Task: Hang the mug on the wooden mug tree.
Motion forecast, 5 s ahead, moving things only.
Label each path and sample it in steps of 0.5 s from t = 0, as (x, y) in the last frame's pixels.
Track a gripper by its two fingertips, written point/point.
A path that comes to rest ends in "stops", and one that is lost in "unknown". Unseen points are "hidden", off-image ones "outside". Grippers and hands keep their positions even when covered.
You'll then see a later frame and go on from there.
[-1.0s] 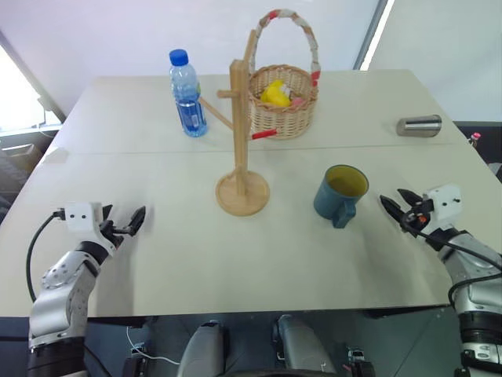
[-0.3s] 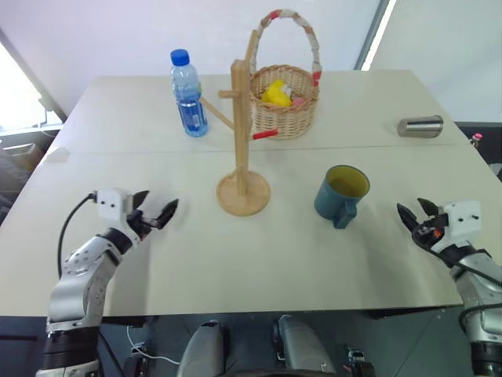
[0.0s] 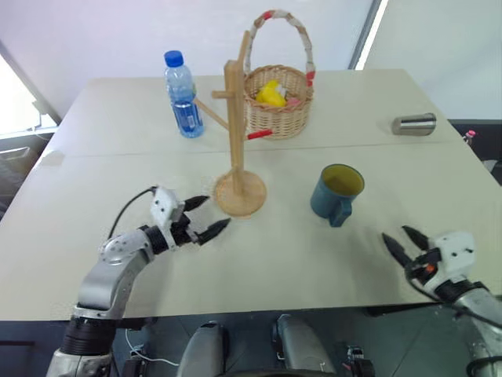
blue mug with yellow interior: (341, 194) (341, 194) (341, 194) (342, 194) (342, 194) (342, 194) (348, 194) (351, 195) (351, 195) (352, 195) (328, 207)
left gripper: (210, 196)/(231, 218) (249, 216)/(264, 250) (253, 215)/(268, 249) (253, 214)/(269, 248) (254, 214)/(270, 249) (256, 215)/(271, 251) (256, 214)/(271, 250) (258, 214)/(272, 250) (260, 215)/(274, 251) (259, 215)/(273, 251) (255, 215)/(270, 250)
right gripper: (382, 232)/(402, 226) (329, 224)/(351, 218) (333, 218)/(355, 210) (336, 222)/(358, 216) (346, 240)/(362, 237) (330, 221)/(333, 220) (351, 216)/(355, 214) (348, 229)/(374, 225) (357, 219)/(389, 216) (367, 215)/(378, 214) (352, 202)/(357, 199)

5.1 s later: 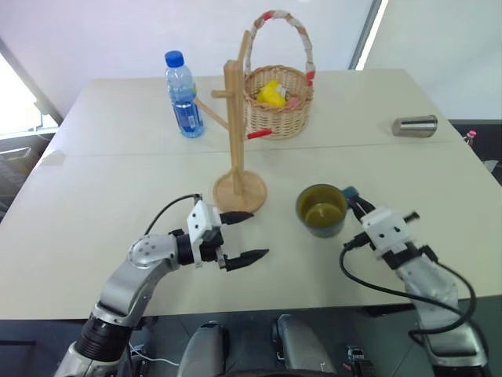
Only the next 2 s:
blue mug with yellow interior: (323, 210) (289, 163) (271, 159) (264, 163) (261, 166)
left gripper: (254, 215)/(270, 250) (209, 178)/(231, 206) (188, 170)/(212, 195) (187, 166)/(212, 191) (188, 163)/(213, 189)
right gripper: (349, 200)/(353, 196) (312, 139)/(316, 132) (287, 134)/(290, 127) (277, 136)/(281, 120) (270, 138)/(275, 109)

